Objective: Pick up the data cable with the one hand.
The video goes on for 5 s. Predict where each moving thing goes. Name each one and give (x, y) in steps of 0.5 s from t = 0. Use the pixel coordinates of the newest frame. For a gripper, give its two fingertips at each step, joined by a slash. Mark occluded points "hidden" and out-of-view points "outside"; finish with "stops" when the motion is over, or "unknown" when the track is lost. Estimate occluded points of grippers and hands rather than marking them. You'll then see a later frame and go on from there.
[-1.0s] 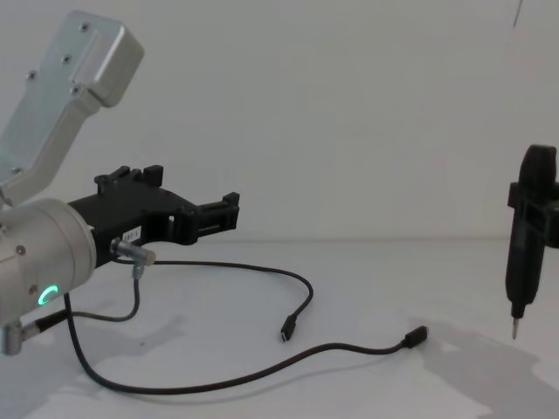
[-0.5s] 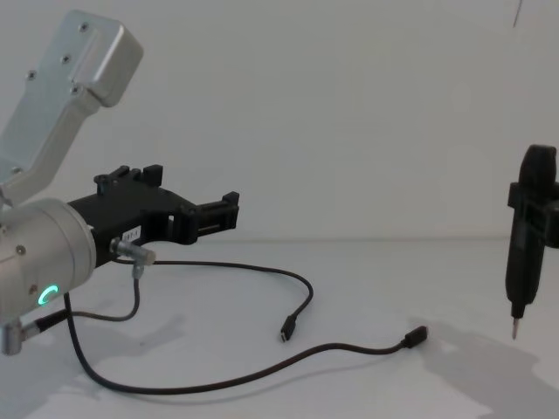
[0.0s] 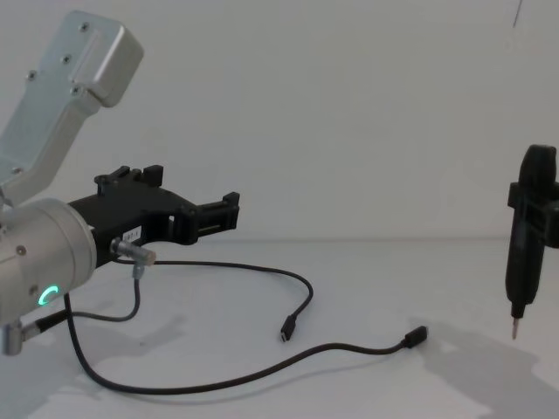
left gripper: (232, 210)/(155, 178) (232, 210)/(155, 178) (230, 212)/(151, 180) (211, 228)/(139, 194) (233, 247)/(171, 207) (276, 281)/(217, 239) (310, 305)/(252, 260) (334, 324)/(275, 276) (336, 346)/(281, 295) (330, 353)/(283, 307) (318, 344)/(291, 317)

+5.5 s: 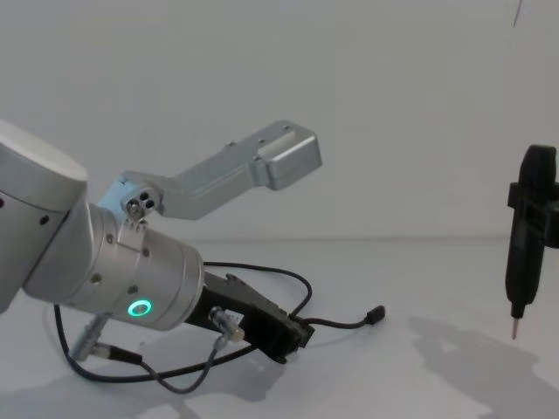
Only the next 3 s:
black data cable: (205, 321) (203, 313) (199, 302) (197, 298) stops
black electric screwdriver: (528, 234) (520, 205) (502, 165) (473, 148) (452, 153) (435, 157) (419, 161)
left gripper: (307, 336)/(299, 326) (303, 312)/(296, 304) (287, 287)/(280, 279) (275, 278)/(267, 270) (270, 275)/(262, 267) stops
right gripper: (516, 196)/(540, 193) (509, 168)/(533, 165) (493, 127)/(516, 125) (466, 109)/(488, 108) (443, 115)/(466, 114) (427, 121)/(449, 119) (411, 126)/(432, 125)

